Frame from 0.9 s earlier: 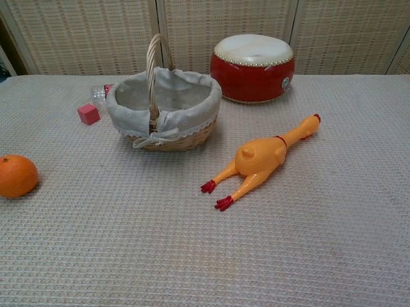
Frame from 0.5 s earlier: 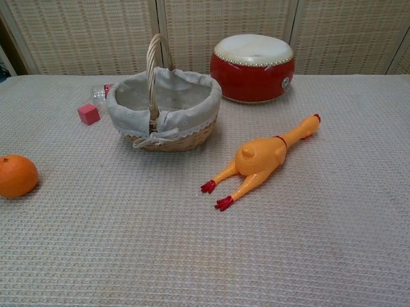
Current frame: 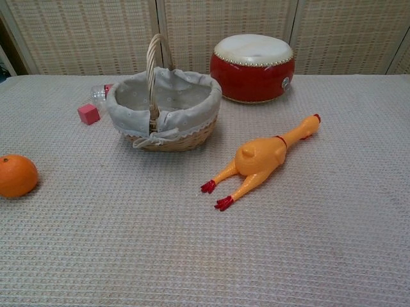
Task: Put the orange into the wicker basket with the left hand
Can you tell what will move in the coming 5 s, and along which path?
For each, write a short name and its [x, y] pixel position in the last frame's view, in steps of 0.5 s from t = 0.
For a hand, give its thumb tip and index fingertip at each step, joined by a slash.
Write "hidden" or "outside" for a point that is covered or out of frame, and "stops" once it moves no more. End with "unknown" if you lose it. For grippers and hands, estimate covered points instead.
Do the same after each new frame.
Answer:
orange: [15, 176] [15, 176] [15, 176] [17, 175] [9, 159] [36, 88] [120, 63] [164, 71] [170, 108] [183, 120] [186, 122]
cloth-lined wicker basket: [164, 106] [164, 106] [164, 106] [164, 106] [164, 106] [164, 106] [169, 104] [174, 104] [171, 105] [166, 106] [165, 107]
left robot hand: outside [0, 191]/[16, 147] [0, 194]/[36, 149] [7, 194]/[45, 156] [4, 177]/[33, 146] [37, 103]/[59, 70] [123, 78]/[142, 48] [166, 78]/[180, 48] [159, 81]/[173, 49] [109, 71]/[125, 29] outside

